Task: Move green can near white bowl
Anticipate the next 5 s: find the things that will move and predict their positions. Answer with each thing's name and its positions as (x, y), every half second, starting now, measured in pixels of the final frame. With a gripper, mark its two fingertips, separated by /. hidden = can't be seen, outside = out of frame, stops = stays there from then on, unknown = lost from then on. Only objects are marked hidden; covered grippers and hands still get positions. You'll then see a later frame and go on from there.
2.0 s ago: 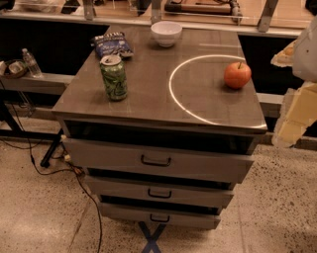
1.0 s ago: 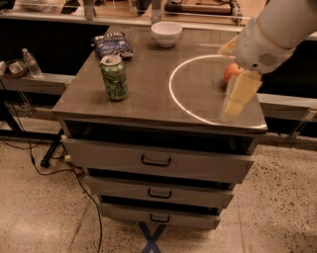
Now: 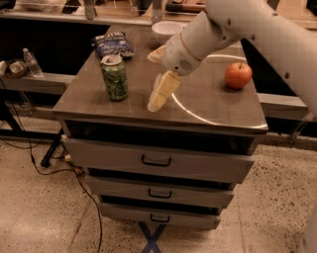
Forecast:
green soda can: (114, 78) (114, 78) (112, 77) (112, 75) (116, 71) (119, 66) (121, 67) (123, 65) (124, 64) (124, 49) (119, 26)
robot gripper with yellow fingers: (152, 108)/(149, 57) (124, 103)/(127, 58) (109, 92)/(115, 61) (102, 81)/(109, 63) (106, 77)/(114, 58) (109, 72)/(117, 54) (112, 73)/(119, 55) (115, 73)/(121, 54) (117, 72)/(122, 53) (116, 57)/(122, 38) (110, 36)/(118, 16)

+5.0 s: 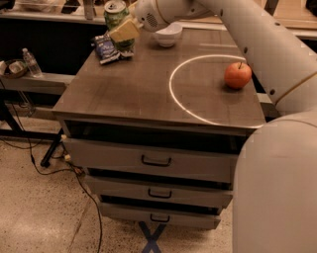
green soda can: (119, 26) (128, 18) (146, 9) (163, 6) (169, 13) (174, 21) (179, 32) (180, 36) (181, 37) (184, 36) (186, 37)
robot gripper with yellow fingers: (110, 36)/(118, 16) (119, 27)/(125, 8) (136, 17)/(143, 2) (153, 12)/(160, 2) (159, 20)/(165, 8) (165, 28)/(171, 14) (170, 39)/(177, 24) (170, 41)/(177, 28) (171, 41)/(178, 28) (172, 42)/(181, 27) (166, 46)/(183, 24)

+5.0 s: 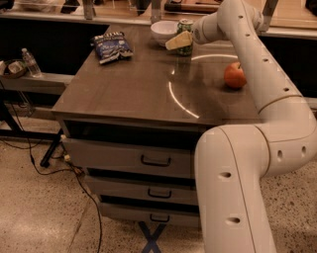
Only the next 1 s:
robot gripper with yellow fingers: (166, 46)/(183, 24) (173, 43)/(191, 22) outside

